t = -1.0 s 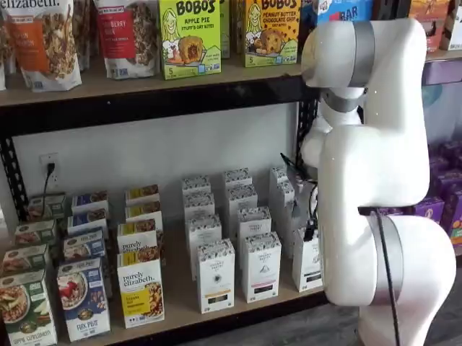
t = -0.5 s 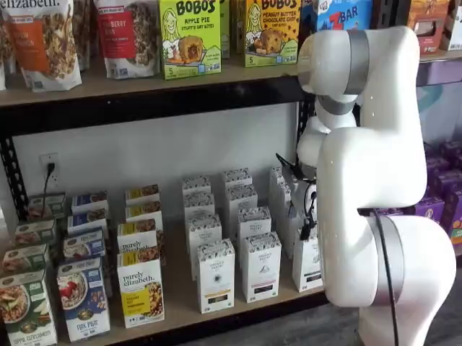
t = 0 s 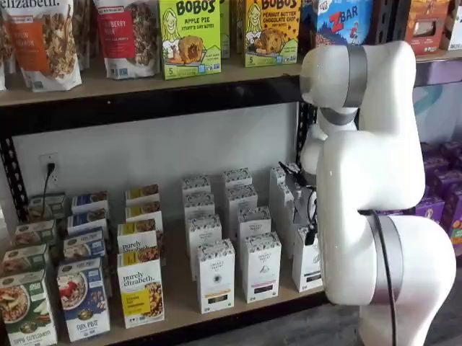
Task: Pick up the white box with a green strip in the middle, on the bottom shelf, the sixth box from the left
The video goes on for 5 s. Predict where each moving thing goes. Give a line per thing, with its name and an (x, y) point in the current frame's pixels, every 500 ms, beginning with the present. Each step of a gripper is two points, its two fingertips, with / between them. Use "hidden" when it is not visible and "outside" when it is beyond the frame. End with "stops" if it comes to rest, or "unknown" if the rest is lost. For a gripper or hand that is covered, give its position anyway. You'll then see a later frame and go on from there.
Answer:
robot gripper: (308, 244)/(339, 239) (309, 247)/(339, 241) (311, 253)/(340, 247) (311, 254)/(339, 249) (311, 254)/(336, 249) (311, 254)/(333, 249) (310, 254)/(332, 249) (307, 255)/(330, 251) (306, 256)/(329, 252) stops

